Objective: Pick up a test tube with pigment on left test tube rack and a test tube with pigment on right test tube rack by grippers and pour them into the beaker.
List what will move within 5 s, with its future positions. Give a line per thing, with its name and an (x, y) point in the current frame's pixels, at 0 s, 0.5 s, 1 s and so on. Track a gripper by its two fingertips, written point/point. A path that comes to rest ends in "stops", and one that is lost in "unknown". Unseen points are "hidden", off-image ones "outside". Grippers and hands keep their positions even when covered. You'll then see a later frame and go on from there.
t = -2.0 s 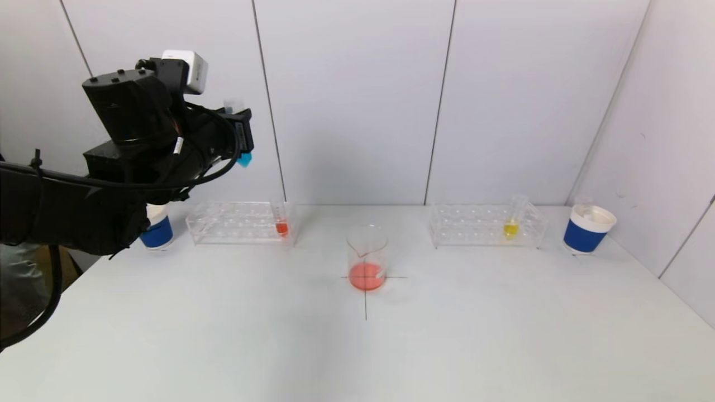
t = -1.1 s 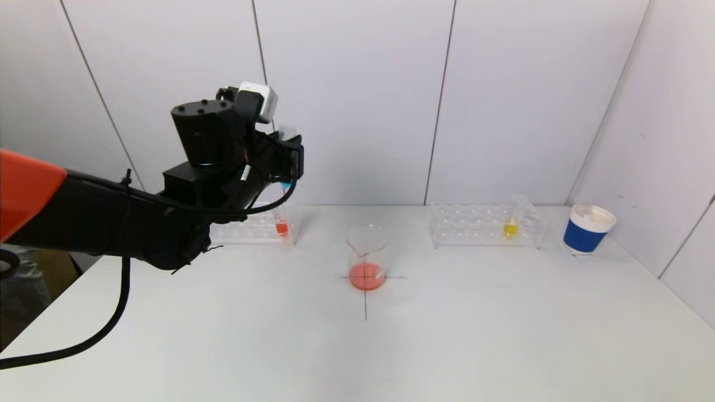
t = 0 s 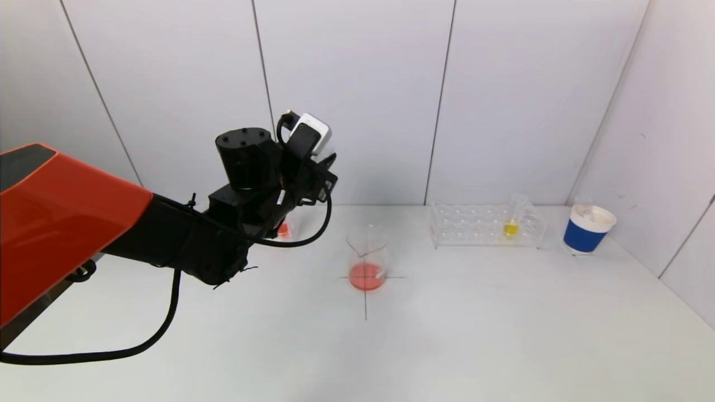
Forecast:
test tube with blue pigment: (313, 172) (320, 168) (328, 168) (331, 170) (332, 174) (334, 178) (336, 185) (336, 192) (340, 191) (336, 192) (328, 199)
robot's left gripper: (320, 141)/(331, 147) (330, 128)/(340, 136) (341, 137)/(349, 147) (345, 142)/(353, 152) (347, 149)/(354, 160) (351, 156)/(357, 167) (355, 164)/(361, 175) (357, 176)/(361, 187) (360, 174)/(364, 185) (357, 177)/(361, 188) (349, 184)/(353, 195)

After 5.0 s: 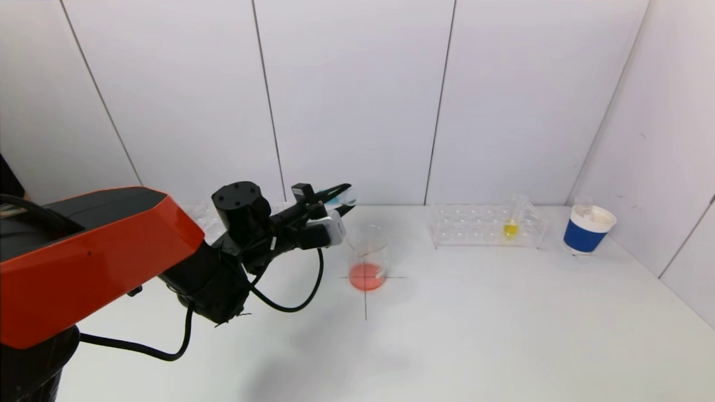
test tube with blue pigment: (328, 199) (329, 201) (336, 210) stops
robot's left gripper: (349, 184)/(353, 195) (348, 189)/(352, 200) (355, 200)/(358, 211) (355, 205)/(356, 216) (354, 209)/(354, 219) (354, 205)/(355, 215) stops

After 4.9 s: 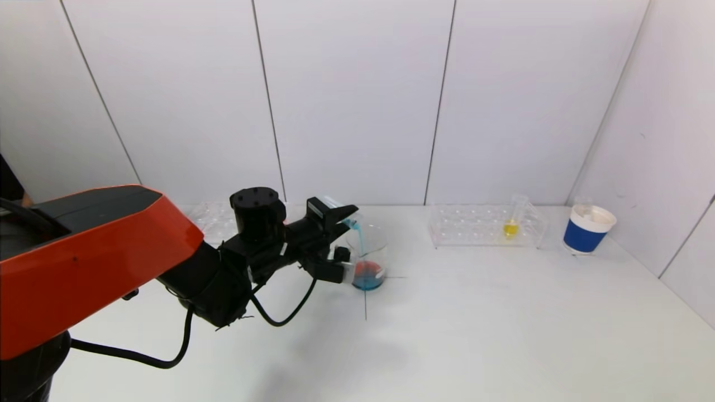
test tube with blue pigment: (340, 212) (339, 208) (341, 207) (343, 207) (343, 205) (346, 205) (342, 206) (328, 197) (305, 167) (276, 133) (246, 105)
robot's left gripper: (354, 205)/(353, 214) (354, 202)/(352, 211) (359, 201)/(357, 210) (360, 200)/(357, 209) (360, 198)/(357, 207) (364, 200)/(362, 209) (358, 197)/(357, 207) (342, 177)/(344, 188) (321, 135)/(327, 146) (286, 100)/(294, 111) (257, 75)/(267, 86)

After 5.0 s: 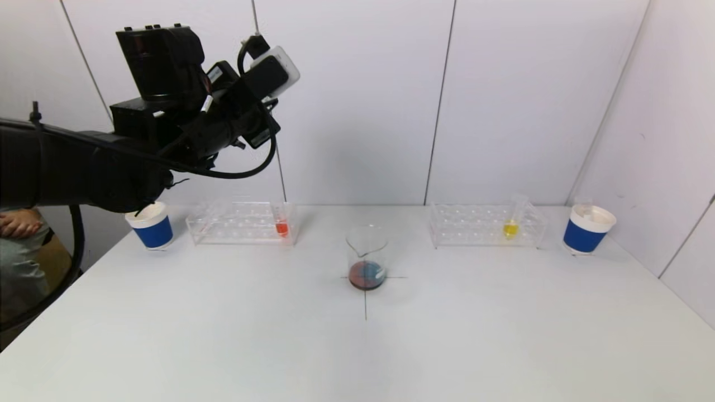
test tube with blue pigment: (246, 105) (219, 86) (170, 72) (117, 84) (100, 112) (98, 132) (102, 150) (118, 167) (130, 187) (137, 199) (145, 211)
robot's left gripper: (257, 75)/(267, 86) (219, 51)/(232, 61) (160, 35)/(175, 42) (110, 54)/(127, 57) (90, 88)/(106, 89) (81, 115)/(96, 115) (93, 133)/(106, 132) (111, 150)/(123, 149) (121, 166)/(133, 165) (130, 180)/(141, 179) (135, 190)/(146, 189)

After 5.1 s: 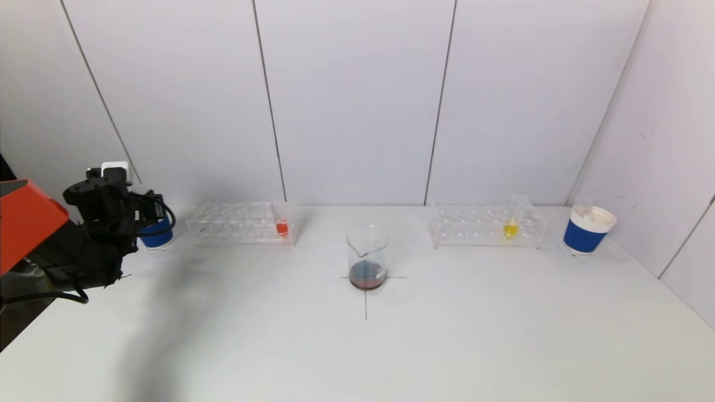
robot's left gripper: (135, 191)/(146, 189) (136, 192)/(147, 190) (131, 190)/(152, 187) (117, 192)/(165, 185) (116, 192)/(164, 185) (110, 185)/(160, 178) (86, 162)/(144, 157) (47, 161)/(120, 155) outside/(47, 209) outside outside/(28, 376)

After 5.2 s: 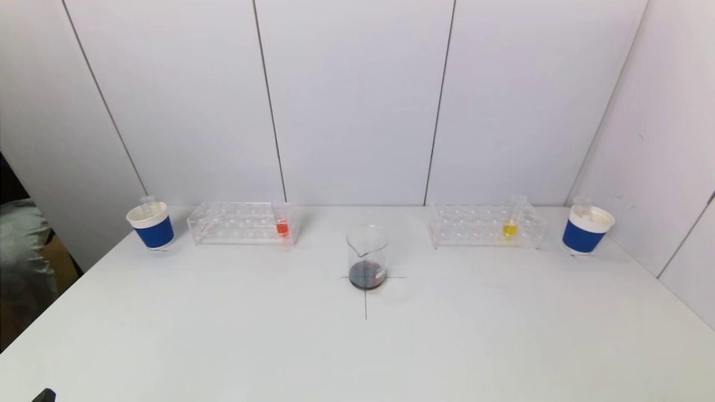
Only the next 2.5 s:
robot's left gripper: outside/(29, 390) outside outside stops

